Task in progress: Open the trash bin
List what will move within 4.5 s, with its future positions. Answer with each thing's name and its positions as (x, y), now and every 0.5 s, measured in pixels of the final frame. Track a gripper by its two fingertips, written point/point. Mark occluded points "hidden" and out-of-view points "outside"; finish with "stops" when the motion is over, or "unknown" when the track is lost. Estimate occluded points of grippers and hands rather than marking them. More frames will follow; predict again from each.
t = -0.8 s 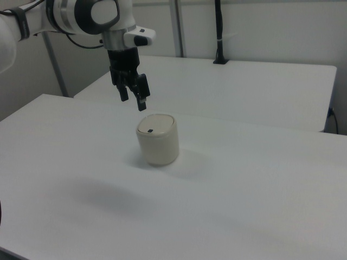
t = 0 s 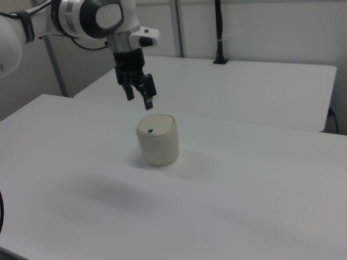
cream bin lid: (156, 123) (156, 123) (156, 123) (156, 123) (156, 123) (156, 123) (157, 123) (157, 123) (158, 117) (160, 106)
gripper: (150, 108)/(133, 100) (150, 109)/(134, 103) (146, 106)/(146, 106) (159, 118)/(159, 118) (153, 132)/(152, 132) (152, 131)/(152, 131) (153, 129)/(152, 128) (153, 130)/(152, 130) (152, 129)/(152, 129) (132, 113)/(130, 113)

